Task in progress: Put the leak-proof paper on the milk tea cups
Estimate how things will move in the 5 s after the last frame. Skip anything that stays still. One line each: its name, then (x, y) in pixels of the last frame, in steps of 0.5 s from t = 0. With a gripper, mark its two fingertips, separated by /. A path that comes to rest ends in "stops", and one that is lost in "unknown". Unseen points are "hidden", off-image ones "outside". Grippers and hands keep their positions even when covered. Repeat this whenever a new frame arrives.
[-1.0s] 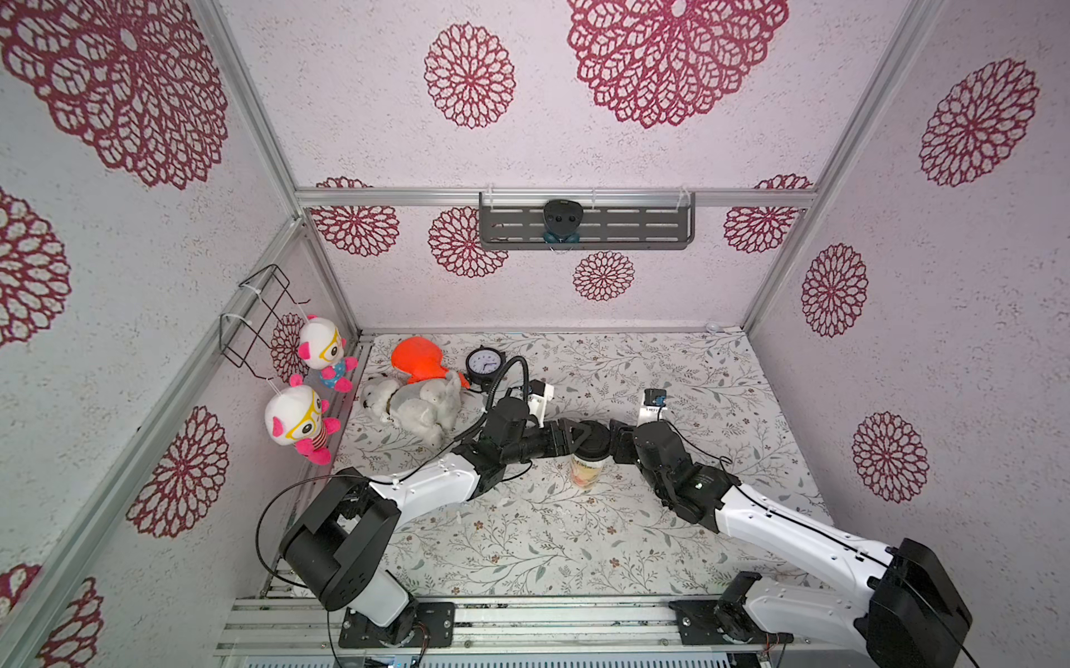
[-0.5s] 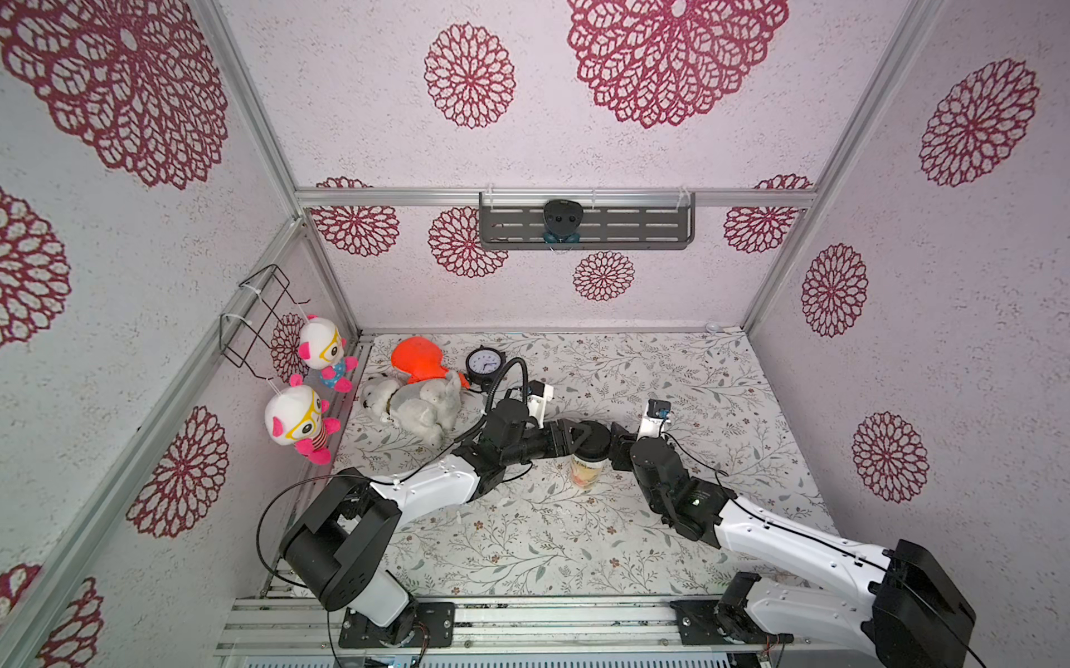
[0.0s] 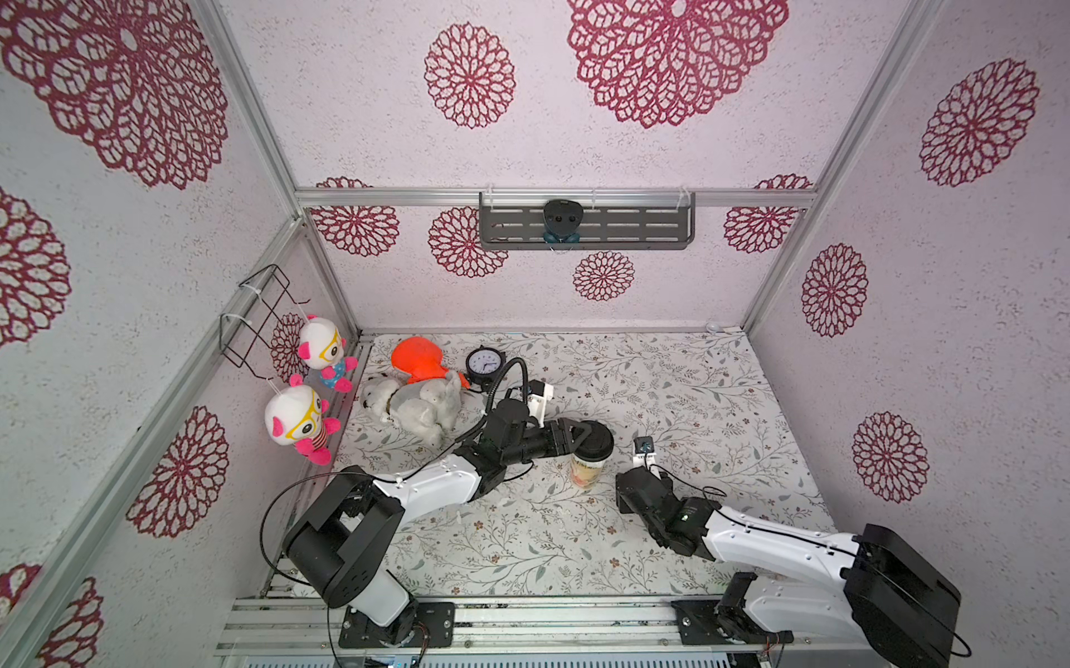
robot's left gripper: (572, 437)/(588, 435) (573, 437)/(589, 434) (574, 436)/(590, 433) (574, 436)/(590, 433) (574, 436)/(589, 433) (573, 437)/(589, 433) (574, 436)/(590, 433) (572, 439)/(589, 435) (554, 439)/(578, 434) (556, 429)/(578, 423) (552, 425)/(577, 420)
robot's right gripper: (619, 474)/(645, 473) (622, 436)/(650, 434) (598, 427)/(625, 423) (603, 431)/(628, 430) (609, 434)/(634, 436) (610, 436)/(634, 438) (625, 429)/(652, 428) (594, 425)/(619, 421) stops

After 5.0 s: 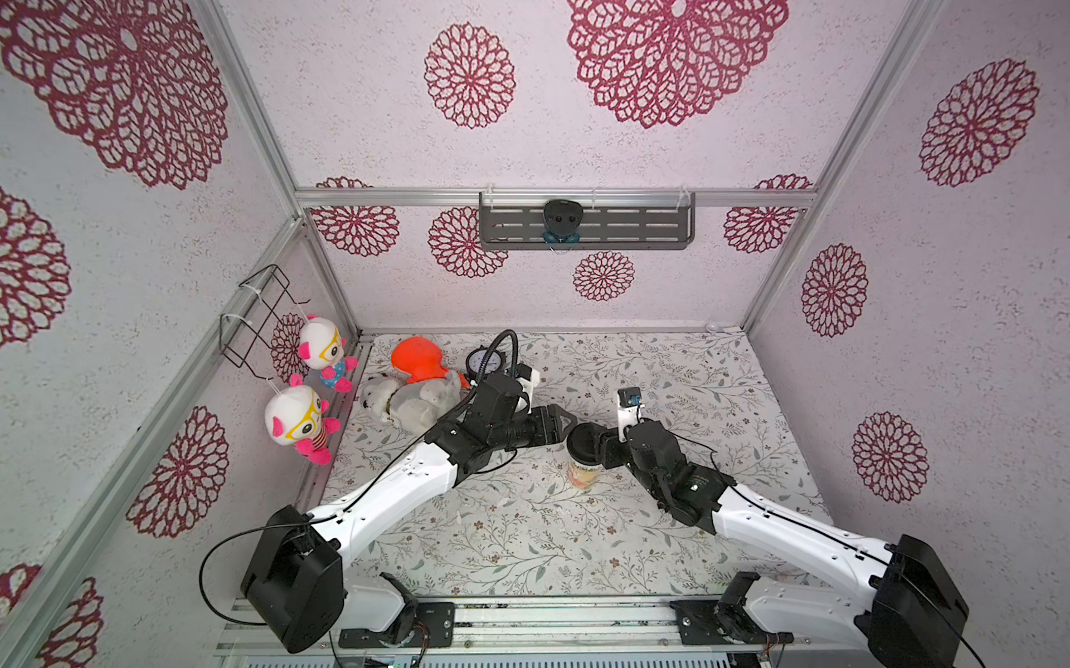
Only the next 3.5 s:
robot's left gripper: (552, 425)/(577, 420) (551, 427)/(576, 423) (548, 426)/(574, 422) (411, 428)/(457, 411) (346, 481)/(392, 459) (358, 434)/(400, 419) (372, 412)/(412, 404) (371, 412)/(411, 403)
robot's right gripper: (590, 425)/(618, 418) (586, 413)/(616, 405) (592, 410)/(622, 402) (670, 424)/(708, 429) (697, 434)/(743, 445) (693, 421)/(736, 428) stops

